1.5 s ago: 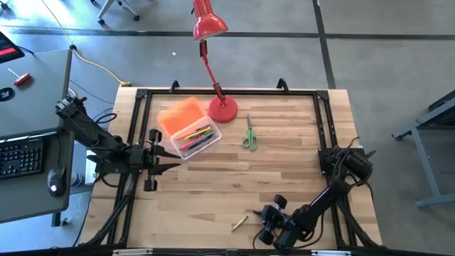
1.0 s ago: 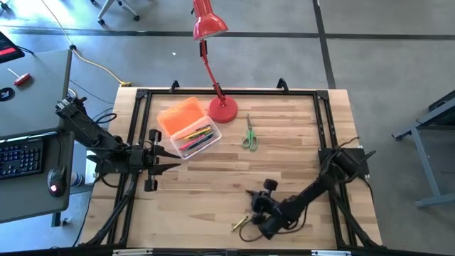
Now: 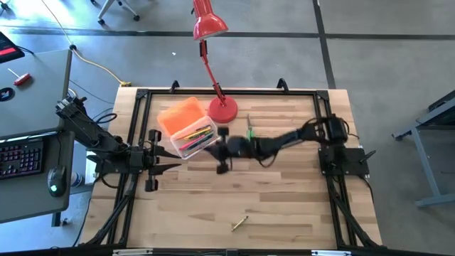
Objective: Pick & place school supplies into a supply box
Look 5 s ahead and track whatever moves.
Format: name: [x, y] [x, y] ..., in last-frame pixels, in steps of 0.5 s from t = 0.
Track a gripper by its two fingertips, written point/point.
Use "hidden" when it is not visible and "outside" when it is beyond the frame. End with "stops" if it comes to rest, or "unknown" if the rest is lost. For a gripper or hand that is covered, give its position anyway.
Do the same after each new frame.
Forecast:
black pen: [217, 149] [209, 146] [201, 144] stops
gold pen: [240, 223] [240, 223] [240, 223] [240, 223] [240, 223] [240, 223] [240, 223] [238, 220] [236, 215] [234, 209] [208, 156]
robot's right gripper: [205, 151]/[205, 150] [192, 134]/[192, 134] [189, 141]/[189, 138] [196, 168]/[195, 164] [227, 201]/[226, 197] [238, 221]/[236, 217] [238, 224]/[236, 221] [242, 227]/[240, 224] [244, 224]/[242, 221] [235, 220]/[235, 220] [208, 158]/[208, 158]

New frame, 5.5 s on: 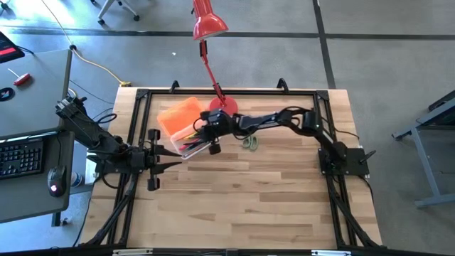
green scissors: [250, 134] [250, 134] [250, 134] [250, 134] [250, 134] [250, 134] [250, 134] [247, 137] [240, 144] [210, 132] [203, 133]
robot's right gripper: [195, 138]/[195, 137] [193, 133]/[193, 130] [231, 135]/[231, 131] [258, 143]/[260, 141] [256, 140]/[258, 139] [254, 143]/[256, 142] [254, 142]/[257, 140] [256, 144]/[256, 144] [246, 140]/[246, 140] [220, 131]/[220, 130] [207, 129]/[207, 129]

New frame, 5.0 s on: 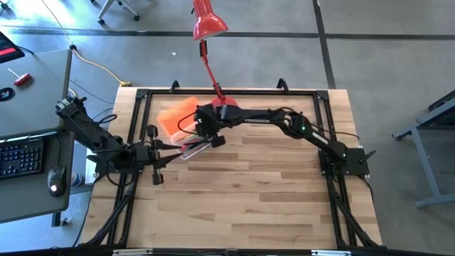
robot's left gripper: [182, 147]/[183, 154] [182, 148]/[183, 155] [183, 149]/[183, 156] [183, 152]/[183, 159] [184, 158]/[184, 164] stops
robot's right gripper: [207, 129]/[207, 129] [204, 127]/[204, 127] [204, 133]/[204, 133] [207, 137]/[206, 137] [206, 137]/[206, 137] [207, 137]/[207, 137] [207, 137]/[207, 136] [205, 137]/[205, 137] [203, 135]/[203, 135] [204, 137]/[204, 133] [213, 148]/[213, 145]

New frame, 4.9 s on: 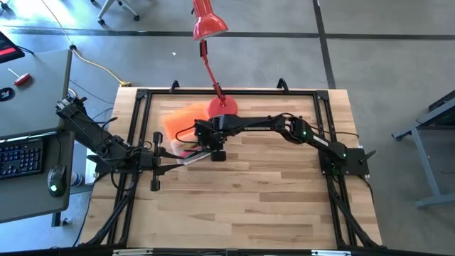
black pen: [198, 149] [202, 151] [215, 164] [218, 169] [218, 169] [218, 169] [218, 169] [219, 169] [219, 169] [220, 169] [225, 169]
supply box with orange lid: [191, 134] [195, 137] [206, 150] [209, 151] [209, 151] [209, 151] [209, 151] [209, 152] [210, 153] [210, 154] [215, 154]
robot's left gripper: [184, 158]/[184, 165] [184, 158]/[184, 165] [184, 158]/[184, 165] [184, 158]/[184, 164] [184, 158]/[184, 165] [184, 157]/[184, 164] [175, 129]/[178, 132] [179, 121]/[179, 121] [179, 122]/[179, 122] [190, 128]/[190, 128] [199, 130]/[199, 130]
robot's right gripper: [213, 147]/[213, 144] [216, 151]/[215, 148] [238, 163]/[237, 160] [230, 160]/[230, 157] [232, 169]/[231, 166] [241, 154]/[240, 150] [240, 162]/[240, 159] [237, 172]/[237, 172] [231, 182]/[231, 182] [231, 181]/[231, 181] [234, 177]/[234, 176]

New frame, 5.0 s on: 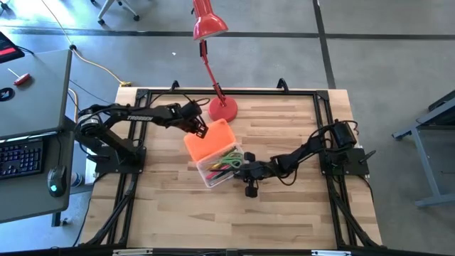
supply box with orange lid: [215, 154] [220, 152] [224, 159] [226, 163] [225, 166] [225, 169] stops
robot's left gripper: [199, 130]/[199, 130] [207, 129]/[207, 129] [216, 144]/[216, 144] [216, 152]/[216, 153] [219, 158]/[220, 158] [220, 158]/[220, 159] [220, 172]/[220, 172] [208, 175]/[208, 175] [204, 171]/[205, 172] [208, 170]/[208, 171] [170, 137]/[171, 139]
robot's right gripper: [234, 177]/[234, 176] [235, 176]/[235, 176] [236, 174]/[236, 174] [235, 182]/[235, 182] [237, 197]/[237, 197] [253, 225]/[253, 225] [232, 200]/[232, 200] [233, 166]/[233, 166] [233, 169]/[233, 169] [232, 170]/[232, 170] [256, 158]/[256, 158]

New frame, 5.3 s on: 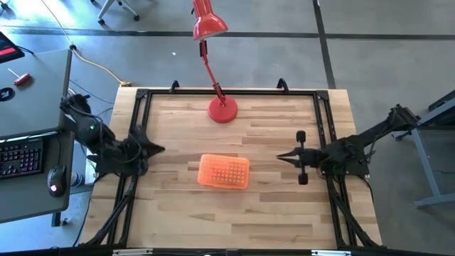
robot's left gripper: [164, 146]/[164, 148] [169, 147]/[169, 149] [170, 154]/[170, 157] [174, 165]/[174, 167] [174, 170]/[173, 172] [172, 175]/[171, 178] stops
robot's right gripper: [276, 158]/[276, 158] [288, 157]/[288, 157] stops

